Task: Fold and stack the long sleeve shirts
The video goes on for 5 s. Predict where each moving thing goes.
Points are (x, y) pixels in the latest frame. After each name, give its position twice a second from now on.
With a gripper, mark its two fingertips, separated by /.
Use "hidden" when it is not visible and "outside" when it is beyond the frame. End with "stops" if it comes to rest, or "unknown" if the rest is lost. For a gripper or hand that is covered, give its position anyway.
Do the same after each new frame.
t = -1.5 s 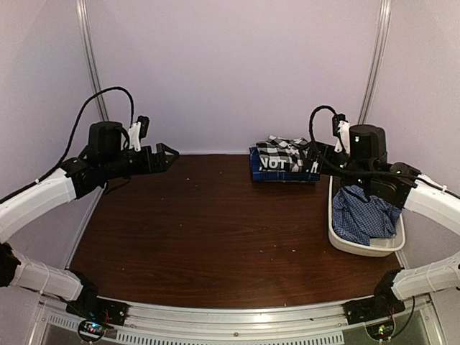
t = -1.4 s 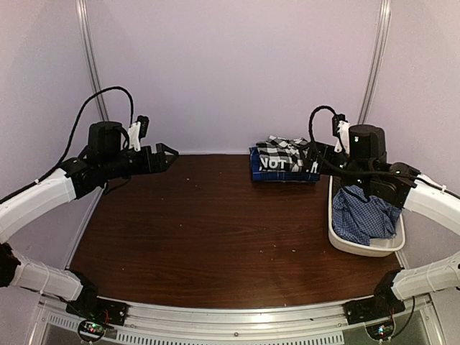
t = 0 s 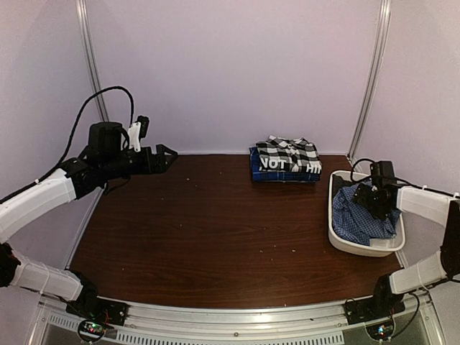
blue checked long sleeve shirt: (363, 214) (359, 193) (355, 172) (338, 158) (262, 179) (234, 209) (233, 210) (232, 210) (233, 208) (243, 201) (235, 181)
robot's left gripper: (155, 158)/(177, 155) (154, 161)/(176, 158) (154, 160)/(176, 158) (155, 159)/(177, 156) (145, 158)/(169, 155) (147, 171)/(171, 168) (157, 222)/(178, 219) (164, 252)/(183, 248) (180, 249)/(188, 247) (185, 224)/(185, 224) (167, 151)/(167, 151)
robot's right gripper: (357, 197)/(377, 209) (366, 196)/(367, 196) (372, 137)/(373, 138) (325, 45)/(325, 46) (232, 62)/(233, 63) (228, 154)/(242, 155) (255, 194)/(274, 190) (258, 221)/(275, 216) (254, 228)/(268, 224) (257, 216)/(257, 216) (267, 136)/(267, 136)

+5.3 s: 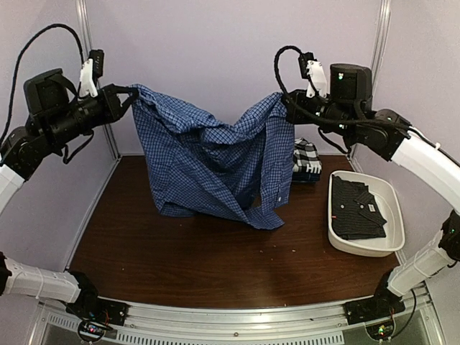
blue checked long sleeve shirt: (218, 158) (214, 173) (217, 180) (226, 199) (224, 207) (224, 217) (225, 222) (225, 222) (223, 222) (211, 218) (199, 215)
robot's left gripper: (136, 92)/(137, 92) (156, 103)/(156, 103) (173, 121)/(173, 121) (194, 149)/(194, 149) (218, 143)/(218, 143) (193, 253)/(195, 253) (166, 236)/(176, 233) (164, 252)/(175, 248) (171, 250)/(179, 247) (154, 229)/(154, 229) (109, 158)/(109, 158)
robot's right gripper: (282, 99)/(282, 99) (285, 101)/(285, 101) (293, 113)/(293, 113) (290, 145)/(290, 145) (273, 161)/(273, 161) (259, 198)/(259, 197) (265, 187)/(265, 187) (263, 184)/(264, 183) (262, 183)/(262, 183) (264, 188)/(264, 188) (250, 202)/(250, 202)

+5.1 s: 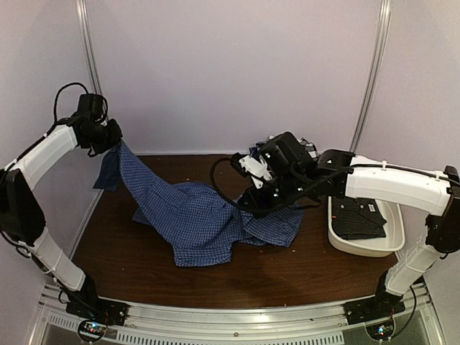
blue checked long sleeve shirt: (195, 213) (195, 221) (195, 230) (195, 232) (195, 232) (198, 234) (198, 238) (200, 235) (202, 233) stops
robot's left gripper: (118, 140)/(118, 140) (224, 140)/(224, 140) (217, 160)/(228, 157) (167, 170)/(181, 164) (148, 232)/(163, 225) (167, 252)/(171, 251) (180, 276)/(182, 276) (169, 265)/(178, 263) (160, 251)/(173, 249) (169, 247)/(182, 246) (182, 244)/(188, 243)
robot's right gripper: (239, 205)/(239, 205) (151, 214)/(151, 214) (173, 223)/(183, 215) (189, 197)/(206, 184) (187, 208)/(200, 191) (189, 209)/(199, 196) (191, 193)/(191, 193) (203, 164)/(203, 164) (207, 151)/(207, 151) (210, 149)/(210, 149) (212, 148)/(212, 148)

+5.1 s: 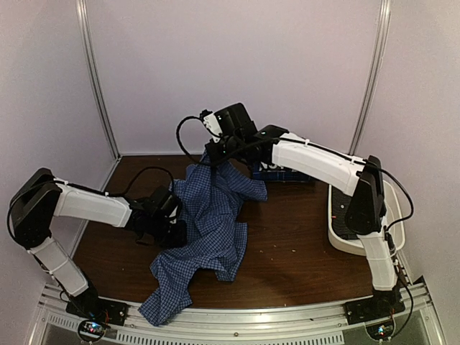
blue checked long sleeve shirt: (205, 231) (199, 211) (187, 139) (196, 183) (206, 229) (211, 250) stops
robot's left gripper: (185, 241)/(186, 241) (165, 169)/(165, 169) (116, 81)/(116, 81) (98, 34)/(98, 34) (157, 113)/(157, 113) (173, 170)/(179, 170) (150, 165)/(165, 161) (165, 235)/(180, 234) (148, 290)/(159, 290) (139, 300)/(152, 300) (147, 297)/(148, 297)
robot's right gripper: (214, 146)/(214, 146) (234, 125)/(234, 125) (271, 64)/(271, 64) (283, 28)/(283, 28) (269, 119)/(269, 119) (272, 177)/(273, 177) (262, 174)/(274, 171) (232, 215)/(244, 210) (208, 220)/(218, 216) (208, 223)/(218, 219) (212, 217)/(221, 214)

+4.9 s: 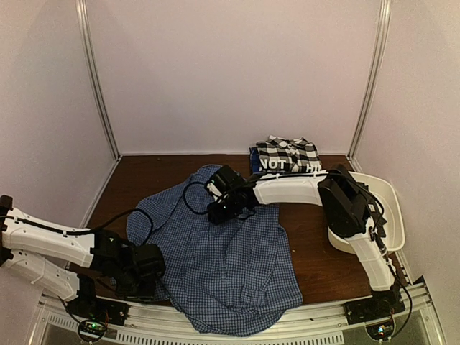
blue checked long sleeve shirt: (212, 252) (213, 251) (216, 249) (220, 246) (220, 244) (220, 245) (221, 245) (219, 245) (214, 246) stops
robot's left gripper: (142, 298)/(152, 298) (136, 295)/(136, 295) (129, 292)/(129, 292) (131, 286)/(131, 286) (127, 282)/(132, 282) (151, 242)/(165, 240) (175, 231)/(185, 229) (164, 221)/(173, 218) (159, 218)/(168, 216) (136, 214)/(148, 209) (104, 249)/(118, 239)
robot's right gripper: (211, 219)/(220, 215) (217, 206)/(227, 203) (221, 198)/(230, 195) (227, 194)/(237, 190) (228, 193)/(240, 188) (219, 198)/(233, 191) (236, 232)/(249, 227) (244, 240)/(256, 236) (243, 235)/(256, 231) (232, 206)/(247, 202) (230, 206)/(243, 203)

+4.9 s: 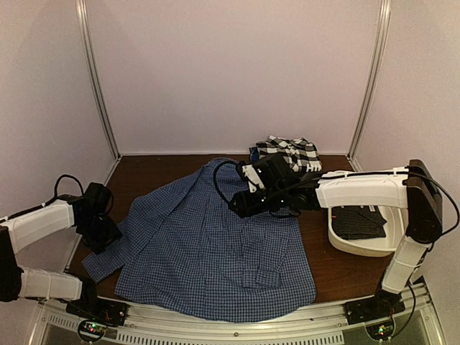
blue checked long sleeve shirt: (214, 247) (214, 247) (215, 246) (217, 245) (218, 244) (218, 244) (218, 244) (218, 243) (219, 240) (219, 237) (220, 236)
robot's left gripper: (104, 249)/(118, 239) (110, 253)/(119, 246) (118, 240)/(118, 240) (132, 205)/(132, 204) (143, 186)/(143, 185) (144, 179)/(144, 179) (145, 179)/(145, 179) (151, 192)/(155, 181) (130, 229)/(145, 216) (122, 261)/(140, 253) (128, 270)/(137, 266)
robot's right gripper: (230, 206)/(243, 203) (229, 202)/(243, 198) (224, 208)/(237, 204) (208, 202)/(222, 198) (172, 207)/(187, 197) (156, 223)/(170, 212) (146, 210)/(154, 206) (167, 186)/(167, 185) (207, 125)/(207, 125) (215, 111)/(215, 111) (214, 116)/(214, 116)

